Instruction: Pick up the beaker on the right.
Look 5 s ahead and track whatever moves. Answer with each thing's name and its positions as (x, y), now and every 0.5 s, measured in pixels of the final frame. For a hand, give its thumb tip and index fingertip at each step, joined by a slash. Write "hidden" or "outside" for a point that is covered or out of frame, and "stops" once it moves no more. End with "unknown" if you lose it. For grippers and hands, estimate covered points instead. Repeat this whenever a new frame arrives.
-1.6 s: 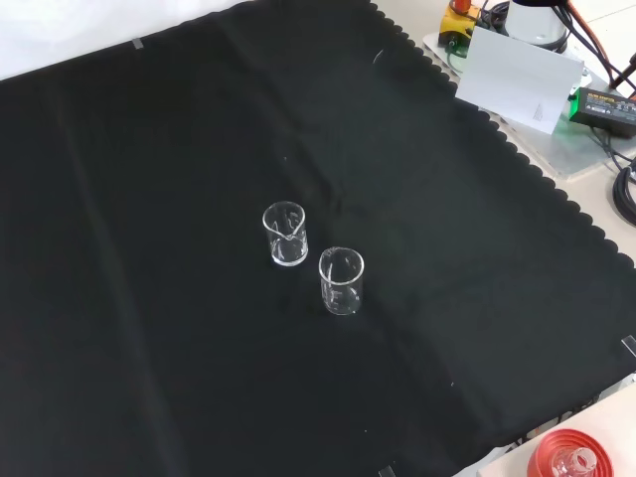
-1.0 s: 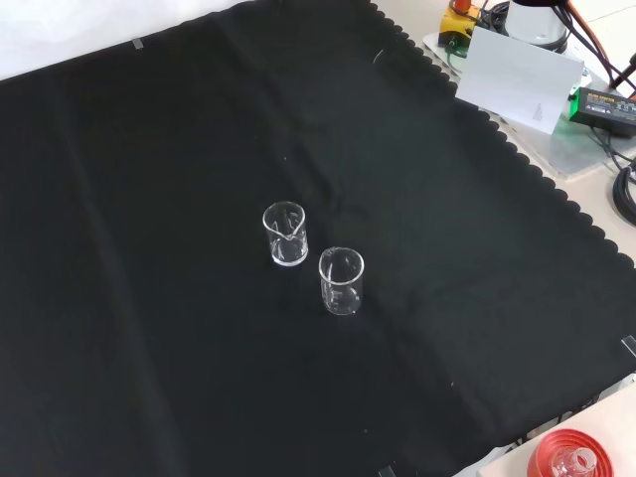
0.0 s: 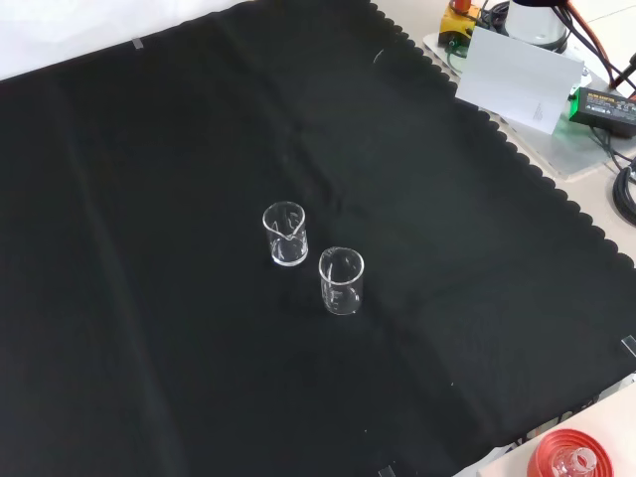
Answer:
white robot hand: outside outside (324, 42)/(254, 23) (300, 74)/(229, 59) (284, 94)/(215, 82) (281, 117)/(210, 109) (270, 143)/(201, 141) (281, 156)/(210, 159) (292, 168)/(220, 177) (301, 181)/(229, 193) (308, 190)/(235, 203)

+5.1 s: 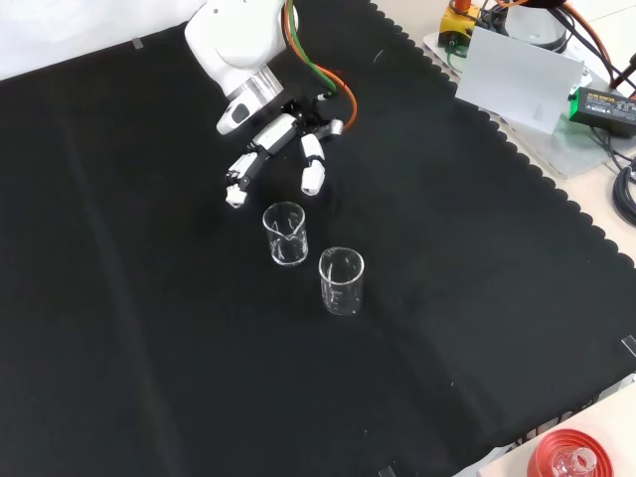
white robot hand: (309, 192)/(237, 205) (312, 201)/(239, 215) (314, 211)/(241, 225) (316, 219)/(244, 233) (315, 221)/(245, 236) (314, 224)/(246, 238) (316, 232)/(247, 246) (314, 231)/(248, 246) (313, 230)/(251, 245) (313, 229)/(255, 244) (312, 228)/(257, 242)

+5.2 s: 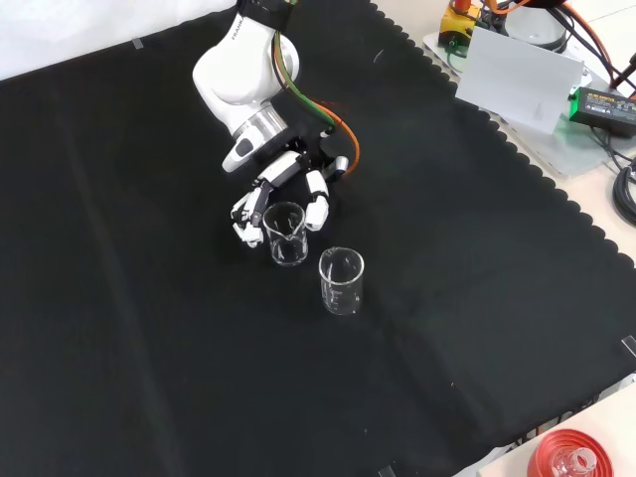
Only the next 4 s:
clear glass beaker: (286, 234) (287, 235) (288, 236) (290, 233) (289, 226) (287, 219) (289, 215) (293, 209) (295, 206)
white robot hand: (312, 228)/(257, 241) (312, 230)/(259, 243) (313, 232)/(262, 244) (315, 230)/(265, 240) (313, 224)/(265, 233) (313, 219)/(262, 226) (315, 214)/(263, 222) (319, 207)/(267, 217) (322, 204)/(269, 215)

